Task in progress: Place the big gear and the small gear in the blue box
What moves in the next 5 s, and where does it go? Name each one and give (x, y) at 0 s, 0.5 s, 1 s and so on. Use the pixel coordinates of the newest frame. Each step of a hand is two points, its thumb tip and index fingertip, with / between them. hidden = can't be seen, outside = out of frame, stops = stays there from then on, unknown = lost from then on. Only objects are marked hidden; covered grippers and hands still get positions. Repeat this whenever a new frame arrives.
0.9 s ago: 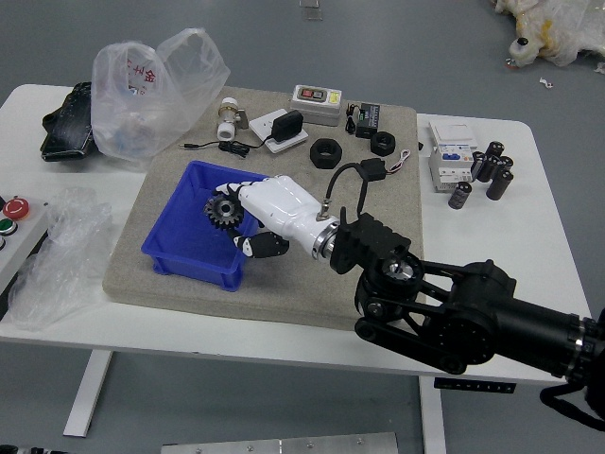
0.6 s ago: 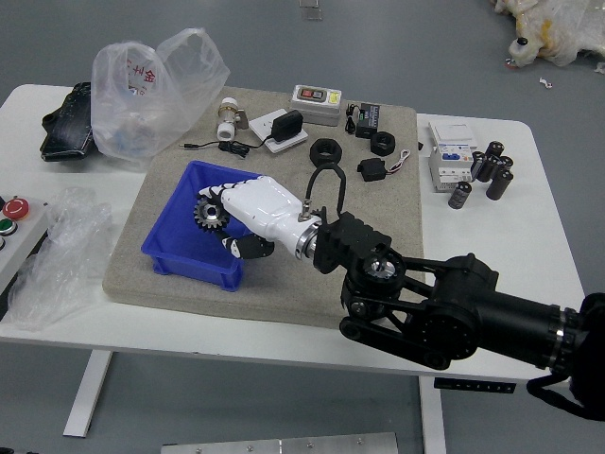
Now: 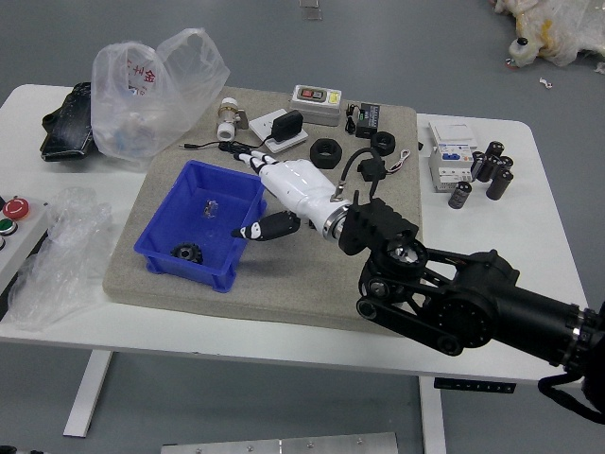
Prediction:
small black gear: (319, 219) (319, 219) (321, 222) (285, 197) (225, 234) (212, 257) stops
right robot hand: (233, 234)/(234, 155) (297, 226)/(294, 188) (318, 235)/(315, 214) (280, 209)/(276, 186) (219, 239)/(203, 208) (212, 233)/(209, 159) (331, 128)/(342, 103) (471, 156)/(469, 123) (492, 153)/(497, 115) (504, 148)/(519, 108) (503, 144)/(527, 105)
left robot hand: outside outside (66, 452)/(81, 448) (72, 452)/(84, 441) (74, 452)/(85, 441) (78, 452)/(89, 440) (75, 448)/(85, 436) stops

